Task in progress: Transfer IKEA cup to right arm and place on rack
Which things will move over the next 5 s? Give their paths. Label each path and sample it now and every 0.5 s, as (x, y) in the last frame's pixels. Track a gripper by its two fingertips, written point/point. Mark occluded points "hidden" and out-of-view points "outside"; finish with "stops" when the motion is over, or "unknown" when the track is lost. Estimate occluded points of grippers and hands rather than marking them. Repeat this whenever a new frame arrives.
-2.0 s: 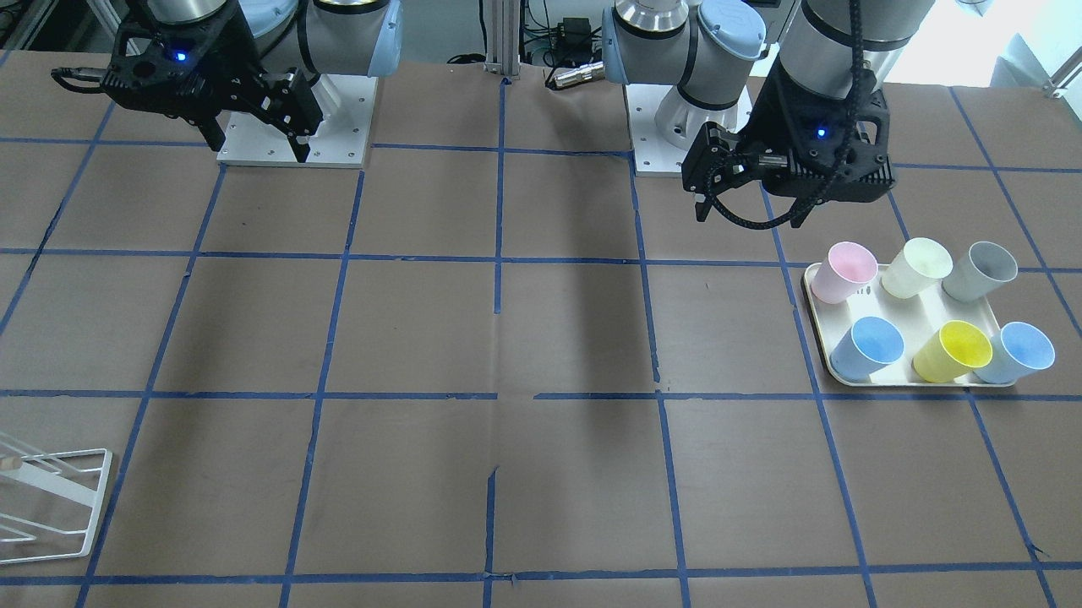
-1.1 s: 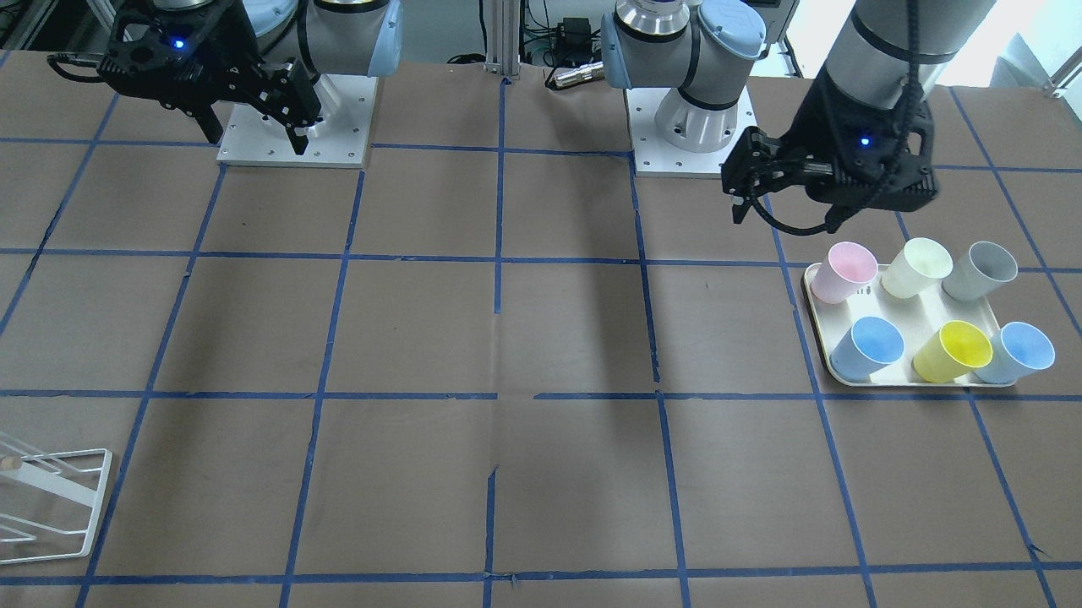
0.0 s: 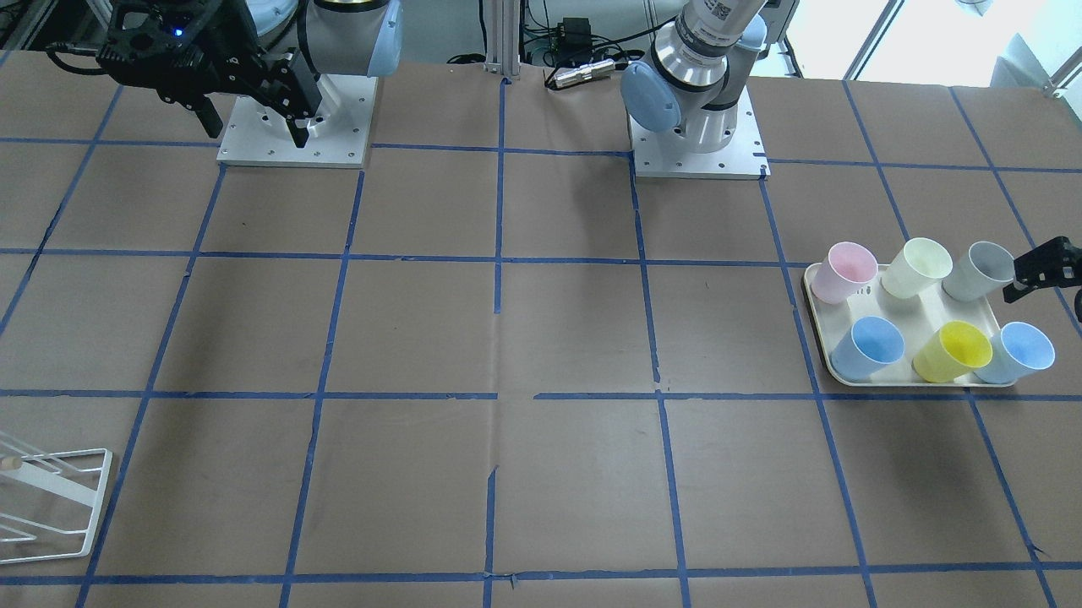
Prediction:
robot's left gripper: (1073, 315)/(1006, 298) (1055, 353)/(996, 339) (1024, 359)/(968, 346) (1019, 360)/(962, 347) (1013, 356)/(960, 344) (1009, 354)/(959, 343) (1012, 355)/(963, 340) (1012, 361)/(963, 342) (1010, 371)/(961, 350) (1001, 370)/(957, 351) (987, 368)/(960, 356)
robot's right gripper: (302, 145)/(226, 136) (366, 128)/(298, 137) (447, 87)/(392, 124) (465, 73)/(429, 131) (471, 63)/(450, 129) (473, 60)/(461, 129) (469, 62)/(469, 127) stops

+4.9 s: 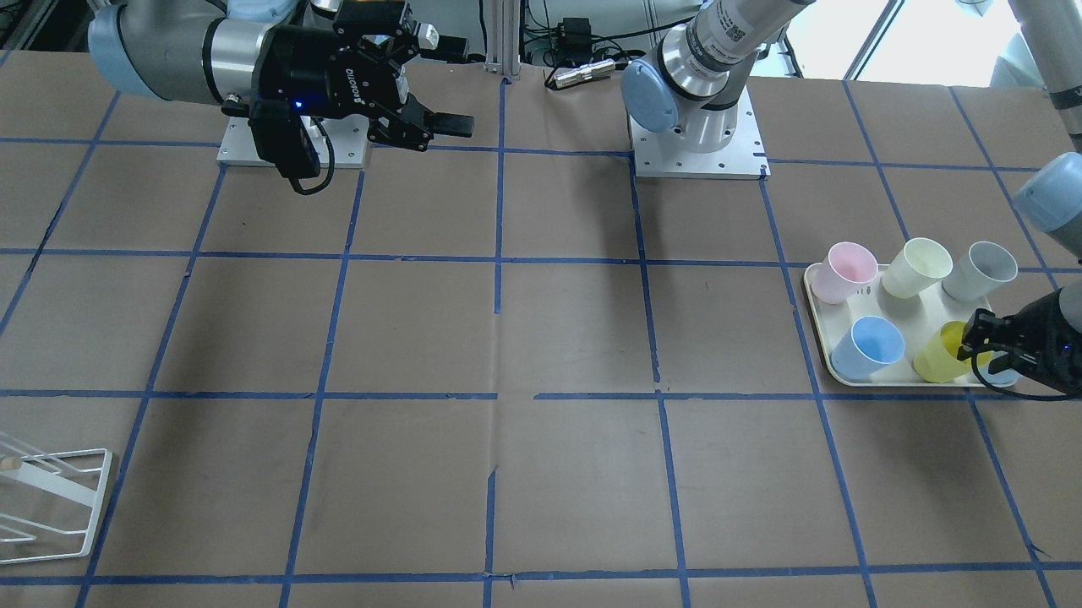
yellow plastic cup: (952, 351) (959, 336) (966, 320) (967, 297) (863, 245) (709, 197) (601, 141) (547, 107) (500, 79) (488, 67) (490, 63)
robot's left gripper: (990, 369)/(959, 355) (973, 365)/(971, 364) (982, 354)/(981, 353) (1005, 308)/(1004, 307) (912, 274)/(911, 274) (749, 225)/(749, 224) (626, 164)/(626, 162) (560, 126)/(560, 124) (524, 109)/(524, 108) (520, 100)/(519, 98) (519, 97)/(519, 95)
robot's right gripper: (465, 59)/(471, 126) (466, 60)/(472, 126) (466, 63)/(472, 128) (463, 80)/(471, 141) (459, 78)/(473, 138) (460, 83)/(473, 139) (458, 82)/(472, 137) (456, 74)/(472, 129) (456, 55)/(473, 108) (459, 39)/(475, 90) (458, 19)/(474, 70)

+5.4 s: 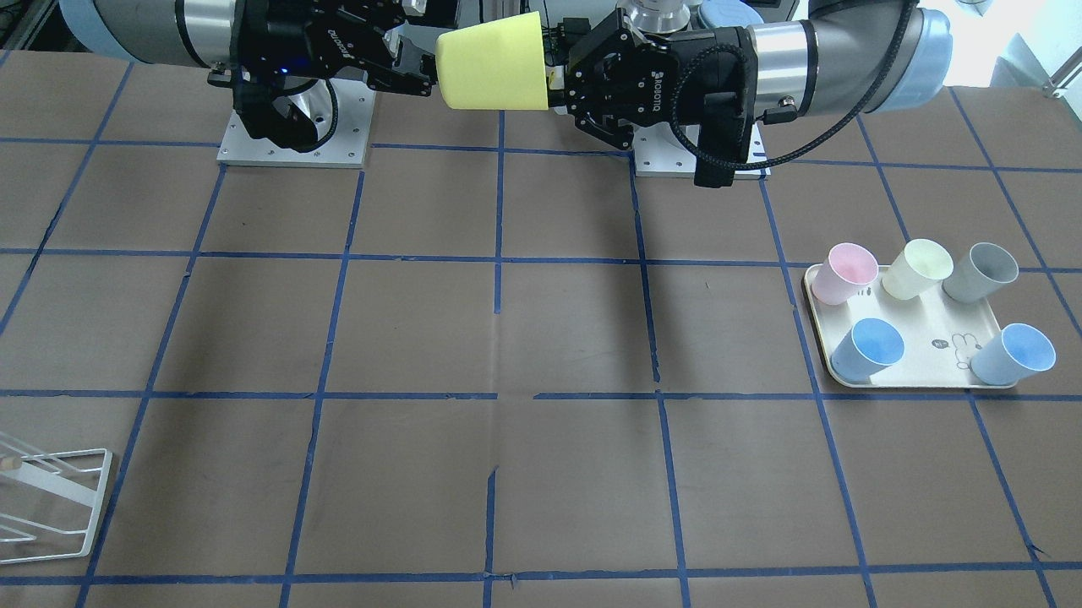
yellow plastic cup: (494, 63) (493, 60) (492, 57) (464, 70) (403, 102) (343, 134) (236, 180) (124, 226) (48, 274) (29, 323) (10, 372)
robot's left gripper: (520, 95)/(519, 93) (520, 89)/(519, 87) (520, 87)/(519, 85) (523, 96)/(519, 73) (545, 118)/(535, 48) (620, 161)/(600, 102) (680, 252)/(630, 227) (696, 271)/(621, 262) (721, 221)/(641, 213) (785, 203)/(707, 202) (793, 210)/(713, 210)
robot's right gripper: (458, 21)/(474, 72) (458, 37)/(474, 82) (464, 48)/(477, 82) (453, 53)/(468, 86) (428, 66)/(445, 98) (324, 122)/(342, 147) (244, 153)/(222, 169) (141, 191)/(88, 204) (47, 270)/outside outside outside

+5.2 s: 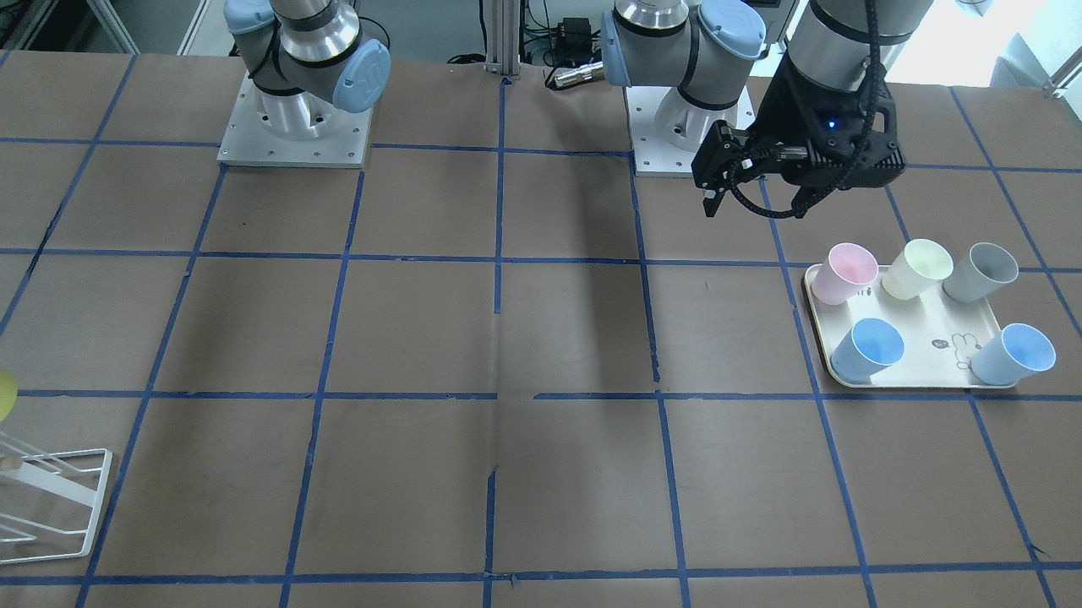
yellow plastic cup: (2, 393) (7, 405) (12, 417) (19, 421) stops
robot's right gripper: outside outside (6, 399)/outside (25, 408)/outside (29, 409)/outside (32, 406)/outside (47, 346)/outside (115, 229)/(38, 234) (231, 194)/(153, 192) (312, 173)/(234, 172) (310, 159)/(230, 159)

